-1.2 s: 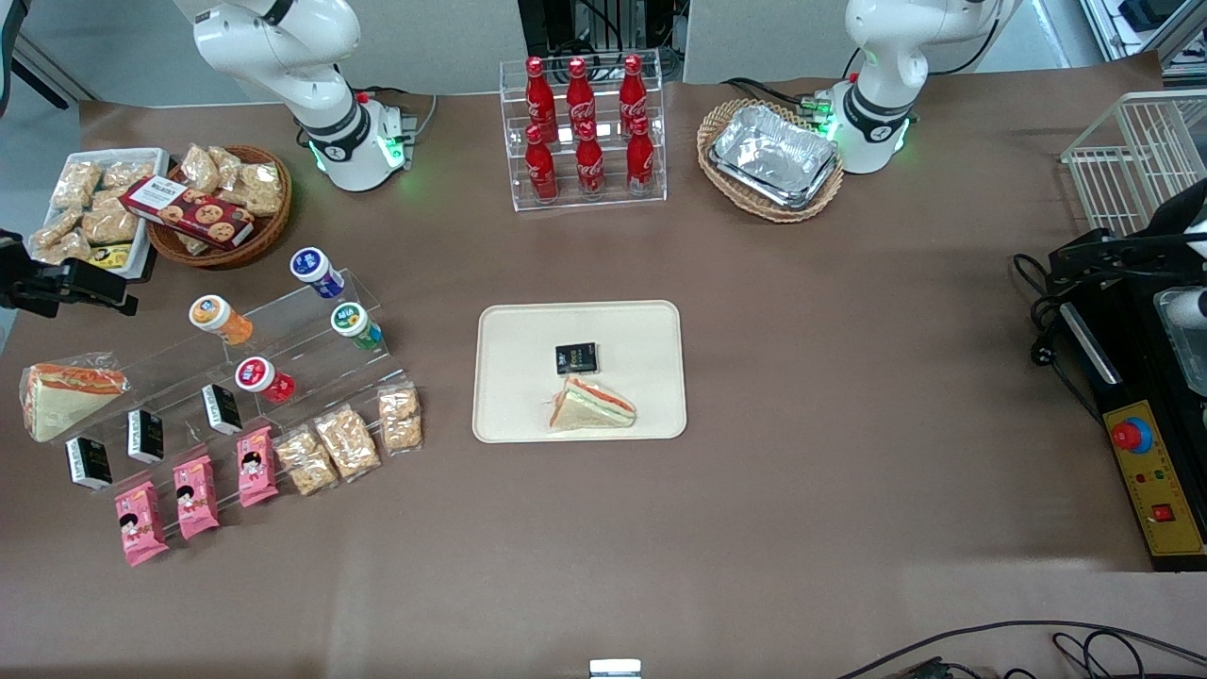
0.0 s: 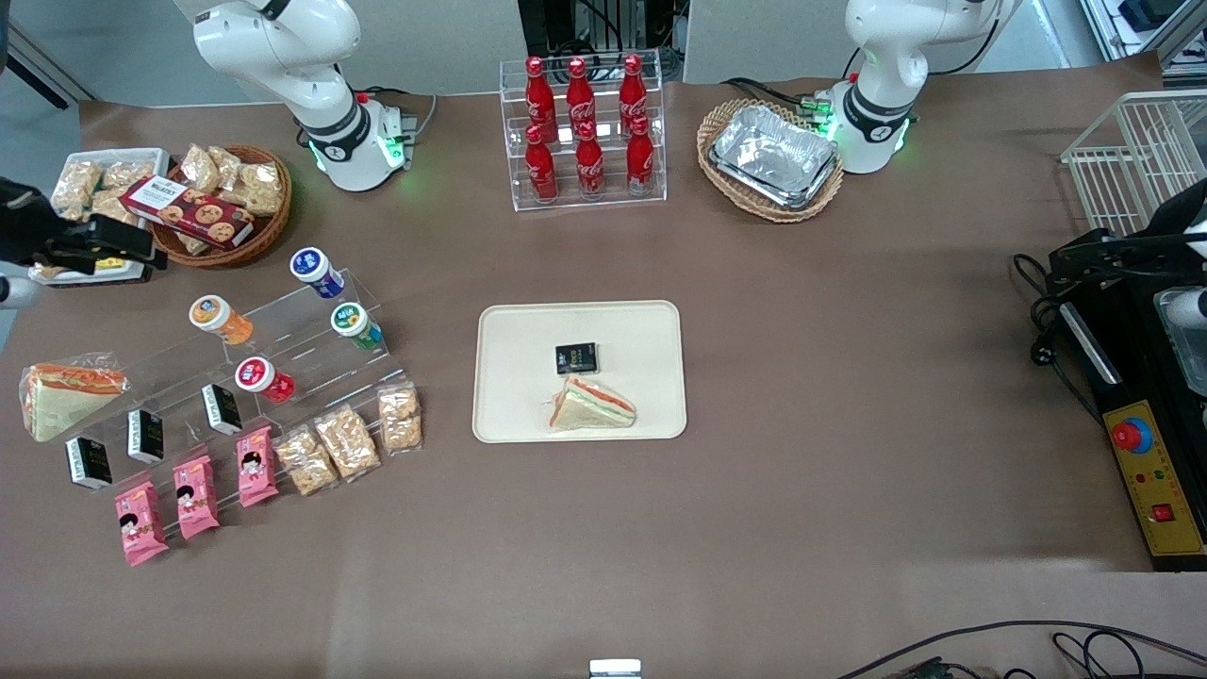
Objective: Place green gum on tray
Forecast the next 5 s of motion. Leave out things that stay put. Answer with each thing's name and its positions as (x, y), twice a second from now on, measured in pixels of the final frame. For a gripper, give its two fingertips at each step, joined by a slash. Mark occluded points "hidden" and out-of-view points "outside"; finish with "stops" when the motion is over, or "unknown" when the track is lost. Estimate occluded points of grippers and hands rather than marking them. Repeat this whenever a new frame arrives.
green gum bottle: (356, 326) (356, 326) (356, 326) (356, 326) (356, 326) (356, 326) (348, 332) (309, 330) (315, 316) (357, 298) (399, 281)
gripper: (101, 267)/(166, 261) (194, 274)/(255, 270) (246, 302)/(303, 298) (296, 312)/(348, 306) (327, 323)/(377, 316) (337, 324)/(377, 319) (338, 328)/(369, 323) (291, 328)/(325, 320) (214, 294)/(253, 284) (245, 241)/(286, 231) (360, 251)/(400, 246)

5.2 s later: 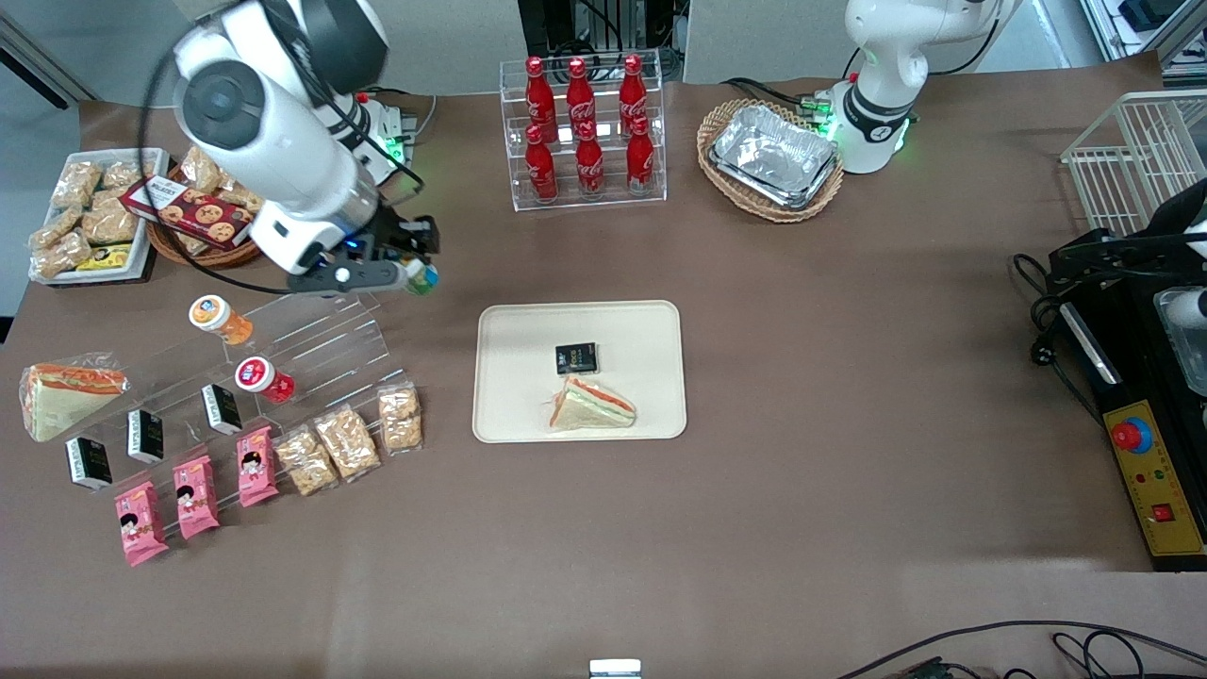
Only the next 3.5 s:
green gum bottle: (413, 275) (461, 307) (491, 329) (500, 338) stops
gripper: (388, 261)/(427, 257) (444, 292)/(478, 290) (477, 326)/(507, 324) (489, 334)/(518, 333) (479, 334)/(526, 335) (413, 348)/(464, 352) (291, 339)/(344, 354) (178, 331)/(236, 341)

